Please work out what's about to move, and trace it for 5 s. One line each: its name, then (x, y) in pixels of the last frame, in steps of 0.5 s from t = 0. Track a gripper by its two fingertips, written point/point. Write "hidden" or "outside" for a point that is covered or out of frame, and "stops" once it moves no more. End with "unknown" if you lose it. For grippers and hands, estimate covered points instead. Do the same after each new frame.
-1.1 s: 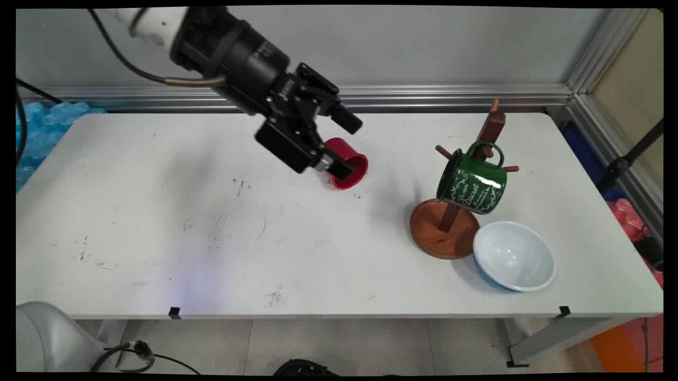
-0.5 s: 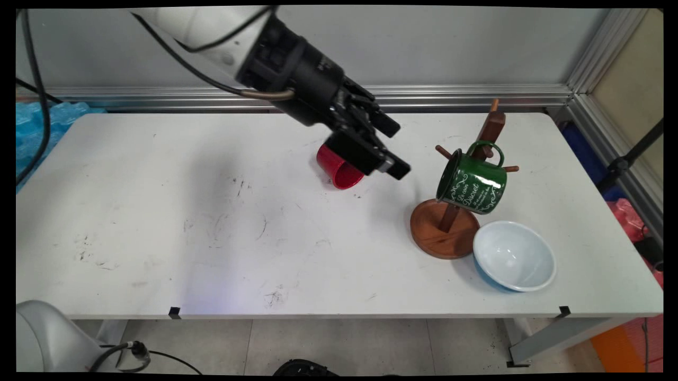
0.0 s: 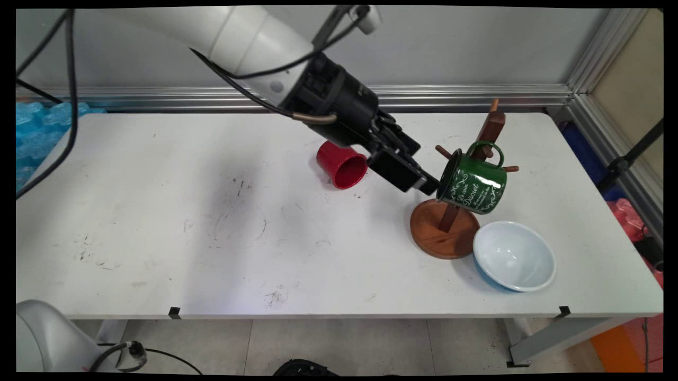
green mug: (474, 181) (474, 181) (474, 181) (474, 181) (479, 181) (482, 181) (474, 184) (474, 187) (482, 187) (489, 187) (470, 179)
robot gripper: (434, 189)/(417, 149) (458, 203)/(438, 164) (472, 206)/(454, 172) (484, 209)/(466, 179) (485, 204)/(473, 185) (477, 196)/(473, 190) (467, 199)/(463, 194) (464, 203)/(460, 197) (469, 204)/(465, 197) (474, 205)/(470, 198) (453, 197)/(450, 190)

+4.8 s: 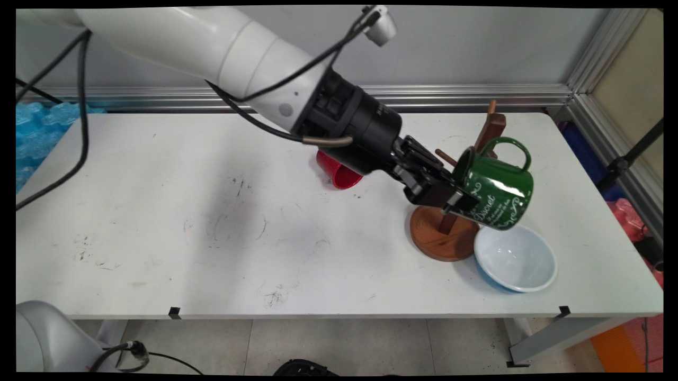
green mug: (494, 187) (436, 167) (378, 161) (320, 161) (275, 164) (254, 173) (241, 182) (235, 187) (233, 192) (233, 197) (233, 201)
robot gripper: (477, 205)/(474, 198) (417, 185)/(416, 177) (360, 177)/(359, 170) (304, 176)/(304, 170) (260, 179)/(262, 174) (240, 188)/(242, 182) (228, 197)/(230, 192) (223, 201)/(225, 196) (222, 206)/(225, 201) (222, 210)/(225, 205) (222, 214)/(225, 208)

